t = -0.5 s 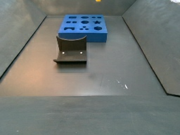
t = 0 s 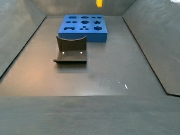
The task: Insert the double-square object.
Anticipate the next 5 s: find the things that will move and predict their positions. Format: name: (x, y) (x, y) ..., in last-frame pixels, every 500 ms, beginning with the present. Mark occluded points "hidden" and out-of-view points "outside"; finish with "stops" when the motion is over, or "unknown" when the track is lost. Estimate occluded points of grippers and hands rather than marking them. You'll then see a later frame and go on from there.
yellow double-square peg: (99, 3) (96, 3) (93, 3) (89, 4) (83, 5) (76, 6) (70, 8) (70, 8) (71, 8) (73, 8) (72, 8)

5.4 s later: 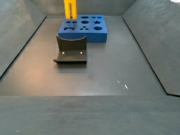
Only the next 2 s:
yellow double-square peg: (70, 8) (71, 10) (71, 11) (71, 12) (71, 12)

